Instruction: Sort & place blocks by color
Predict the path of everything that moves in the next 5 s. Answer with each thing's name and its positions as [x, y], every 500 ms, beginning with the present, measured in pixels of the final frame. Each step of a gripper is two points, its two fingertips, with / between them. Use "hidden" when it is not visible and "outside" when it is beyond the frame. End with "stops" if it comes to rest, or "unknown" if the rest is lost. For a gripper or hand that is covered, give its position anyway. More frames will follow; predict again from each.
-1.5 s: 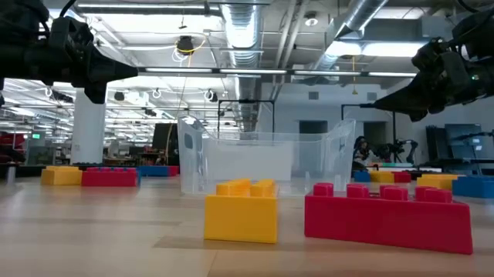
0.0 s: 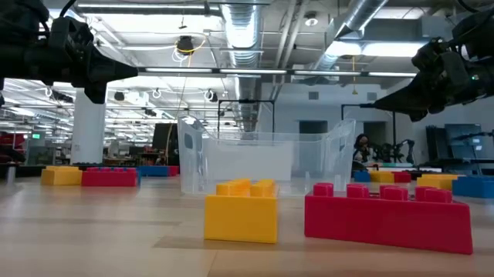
robot's left gripper: [137, 74]/[137, 74] [137, 74]/[137, 74] [137, 74]/[137, 74] [137, 74]/[137, 74] [137, 74]/[137, 74] [137, 74]/[137, 74] [137, 74]/[137, 74] [137, 74]/[137, 74] [136, 51]/[135, 49] [144, 82]/[146, 76] [149, 103]/[154, 98]

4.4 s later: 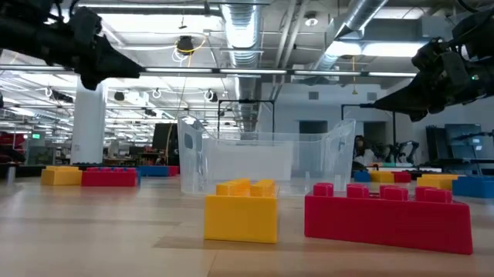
long blue block: [153, 171] [153, 171] [153, 171] [153, 171] [153, 171] [151, 168] [150, 169] [151, 168] [160, 149] [180, 94] [187, 73]
robot's left gripper: [140, 77]/[142, 71] [152, 98]/[156, 94] [142, 121]/[150, 120] [154, 140]/[160, 139] [148, 160]/[154, 161] [141, 170]/[146, 170] [139, 168]/[146, 170] [146, 168]/[148, 168] [154, 147]/[155, 147] [176, 84]/[176, 82] [181, 76]/[180, 73]

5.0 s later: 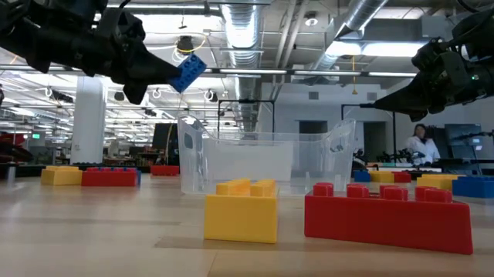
long blue block: [187, 73] [210, 111] [234, 149] [248, 172] stops
robot's left gripper: [181, 76]/[180, 73] [205, 78]/[203, 74] [235, 114]/[232, 104] [246, 75]/[240, 50] outside outside outside [235, 5]/outside outside outside [198, 4]/outside
robot's right gripper: [375, 106]/[375, 108] [375, 106]/[375, 108] [375, 106]/[375, 108] [375, 106]/[375, 108] [375, 106]/[375, 108] [375, 106]/[375, 108] [375, 106]/[375, 108] [375, 107]/[375, 108] [375, 106]/[375, 107] [371, 83]/[371, 84] [371, 82]/[372, 83]

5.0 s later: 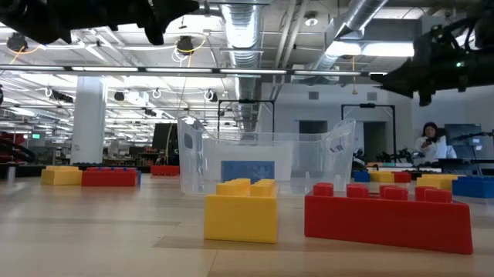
red block: [400, 177] [400, 177] [400, 177] [400, 177] [398, 177] [400, 177] [408, 178] [408, 178] [401, 171] [369, 140] [336, 108]
robot's left gripper: [198, 4]/outside [199, 13]/[199, 0] [200, 14]/[200, 1] [200, 14]/[200, 1] [200, 14]/[200, 1] [200, 12]/outside stops
robot's right gripper: [371, 82]/[372, 83] [366, 88]/[370, 92] [363, 111]/[374, 116] [388, 145]/[403, 144] [396, 172]/[410, 169] [410, 174]/[424, 172] [395, 162]/[407, 162] [393, 161]/[408, 159] [410, 187]/[427, 184] [409, 183]/[416, 182] [336, 118]/[342, 125]

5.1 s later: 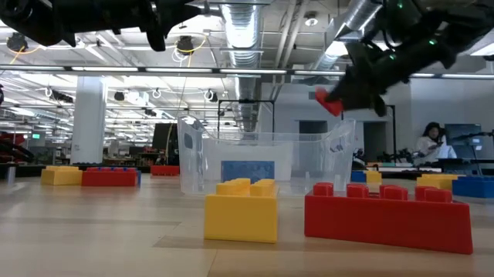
red block: [330, 102] [280, 94] [262, 126] hidden hidden hidden hidden hidden hidden hidden hidden
robot's left gripper: [199, 9]/outside [200, 7]/outside [201, 13]/outside [202, 18]/[199, 2] [200, 11]/outside outside outside outside outside stops
robot's right gripper: [323, 99]/[327, 106] [271, 92]/[276, 98] [253, 118]/[262, 127] [280, 97]/[286, 106] [341, 96]/[341, 102] [390, 75]/[387, 85] [473, 35]/[460, 59] outside outside outside outside

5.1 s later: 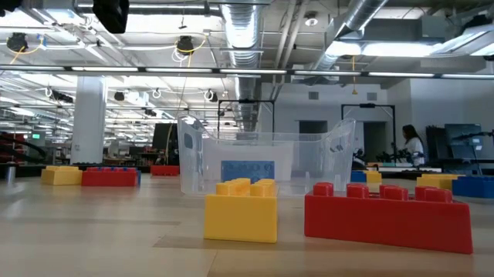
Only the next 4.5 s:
yellow block: hidden hidden hidden hidden hidden [299, 13] [263, 10] [238, 11] [212, 20] [87, 18]
robot's left gripper: outside outside outside outside outside [200, 16]/outside [241, 27]/outside [255, 33]/[253, 2] [240, 43]/[240, 29] [89, 50]/[81, 34]
robot's right gripper: outside outside outside outside [420, 61]/[424, 78] [311, 1]/[315, 20] outside outside/[229, 3] outside/[241, 13] outside

